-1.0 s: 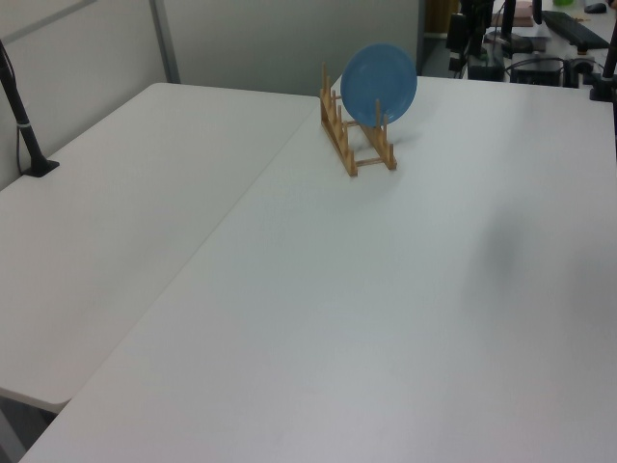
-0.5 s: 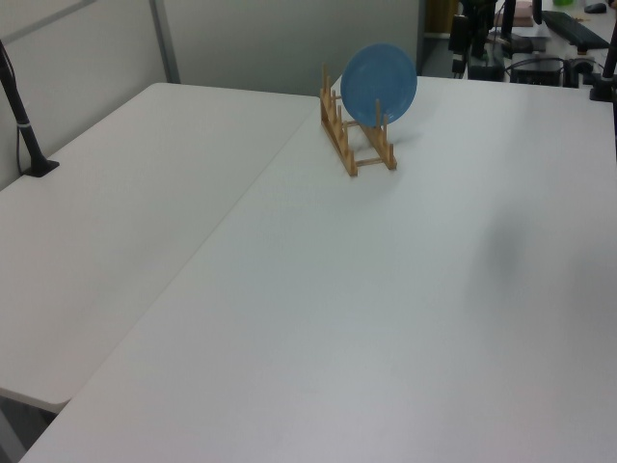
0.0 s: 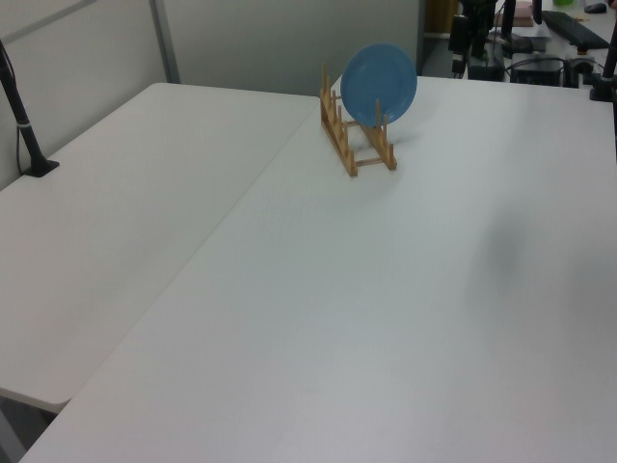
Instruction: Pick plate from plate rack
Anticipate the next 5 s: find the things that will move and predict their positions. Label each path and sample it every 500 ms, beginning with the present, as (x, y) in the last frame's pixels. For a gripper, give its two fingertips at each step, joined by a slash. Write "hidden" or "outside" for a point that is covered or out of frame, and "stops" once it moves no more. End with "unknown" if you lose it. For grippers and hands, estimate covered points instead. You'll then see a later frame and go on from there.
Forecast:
blue plate: (379, 85) (379, 85) (379, 85) (379, 85) (379, 85) (379, 85) (379, 85) (379, 85) (378, 84) (373, 72) (353, 54)
gripper: (476, 57)/(458, 71) (467, 36)/(447, 50) (458, 21)/(439, 36) (439, 28)/(421, 44) (421, 38)/(404, 54) (412, 46)/(399, 60) (407, 51)/(396, 60) (408, 51)/(398, 61) (406, 53)/(401, 58) (404, 48)/(403, 49) (397, 12)/(396, 13)

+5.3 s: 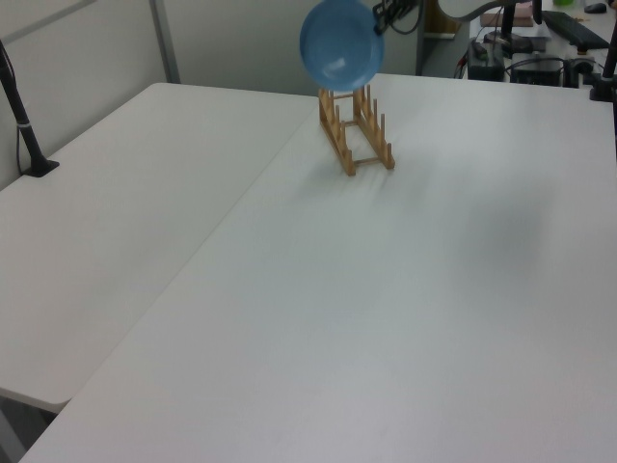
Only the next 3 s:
blue plate: (341, 44) (368, 126) (419, 191) (441, 226) stops
gripper: (380, 30)/(379, 31) (396, 104)/(396, 105) (431, 167)/(431, 168) (437, 200)/(437, 201) (432, 171)/(433, 185) (453, 92)/(441, 114) (467, 75)/(454, 98)

